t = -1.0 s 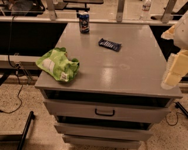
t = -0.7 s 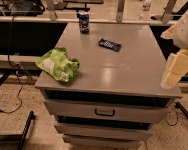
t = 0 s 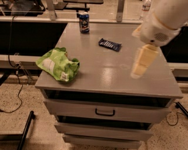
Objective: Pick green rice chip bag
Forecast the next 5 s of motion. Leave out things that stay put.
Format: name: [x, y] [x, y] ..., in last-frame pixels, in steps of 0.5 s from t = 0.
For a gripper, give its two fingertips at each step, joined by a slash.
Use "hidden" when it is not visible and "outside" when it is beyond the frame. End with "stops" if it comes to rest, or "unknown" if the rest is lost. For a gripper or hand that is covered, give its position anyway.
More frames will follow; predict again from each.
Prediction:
green rice chip bag: [58, 64] [58, 64] [58, 64] [58, 64] [58, 64] [57, 63] [55, 62] [54, 61] [53, 61] [59, 58] [62, 53]
robot gripper: [135, 76]/[133, 34] [108, 70]/[107, 34] [81, 63]/[82, 33] [81, 69]/[81, 41] [80, 74]/[80, 46] [78, 72]/[78, 53] [76, 70]/[75, 61] [74, 69]/[74, 65] [73, 67]/[73, 64] [78, 65]/[77, 62] [79, 58]/[79, 55]

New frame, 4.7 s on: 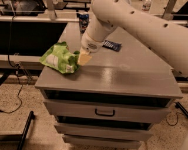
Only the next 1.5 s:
green rice chip bag: [60, 58] [63, 51] [66, 45] [67, 41]
robot gripper: [79, 64]/[78, 61] [79, 55]/[79, 52] [79, 46]/[79, 42] [79, 40]/[79, 36]

